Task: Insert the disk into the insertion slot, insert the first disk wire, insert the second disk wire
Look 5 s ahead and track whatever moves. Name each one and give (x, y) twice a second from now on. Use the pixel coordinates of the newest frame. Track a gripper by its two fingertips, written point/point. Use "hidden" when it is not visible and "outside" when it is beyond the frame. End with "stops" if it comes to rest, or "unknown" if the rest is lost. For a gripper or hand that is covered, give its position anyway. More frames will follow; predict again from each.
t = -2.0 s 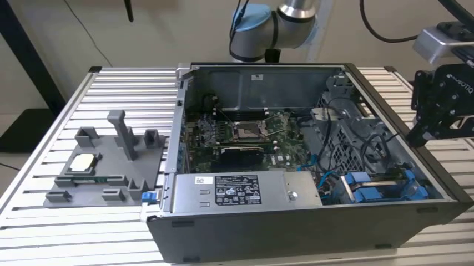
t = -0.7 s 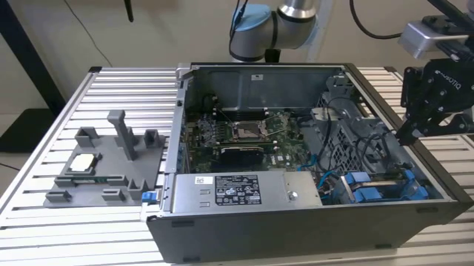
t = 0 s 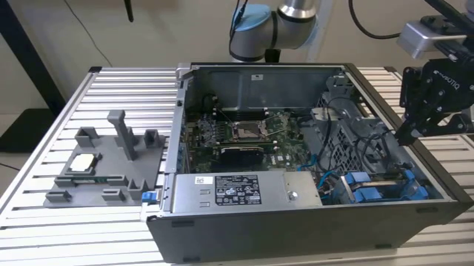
black disk cable: (375, 138) (374, 138) (373, 139) (371, 140) (369, 142) (367, 144) (366, 145) stops
gripper: (403, 138)/(405, 140) (403, 138)/(405, 140) (401, 138)/(403, 140) (397, 138)/(399, 141) (389, 138)/(391, 141) (382, 139)/(384, 142) (380, 142)/(382, 145) (379, 147)/(381, 150) (380, 154)/(381, 157) (380, 158)/(382, 161) (381, 161)/(383, 164)

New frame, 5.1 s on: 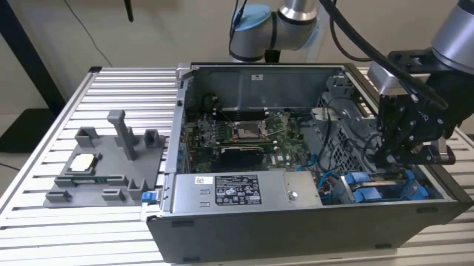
gripper: (381, 161)/(383, 164) (383, 163)/(384, 166) (384, 164)/(386, 167) (384, 165)/(386, 168) (384, 165)/(386, 168) (384, 166)/(385, 169) (383, 167)/(385, 170) (382, 168)/(384, 171) (381, 169)/(383, 172) (380, 169)/(383, 174) (382, 164)/(386, 171)

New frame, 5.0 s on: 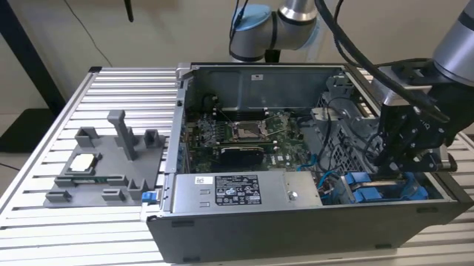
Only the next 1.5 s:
gripper: (382, 164)/(386, 171) (387, 157)/(391, 165) (390, 152)/(395, 160) (390, 152)/(395, 160)

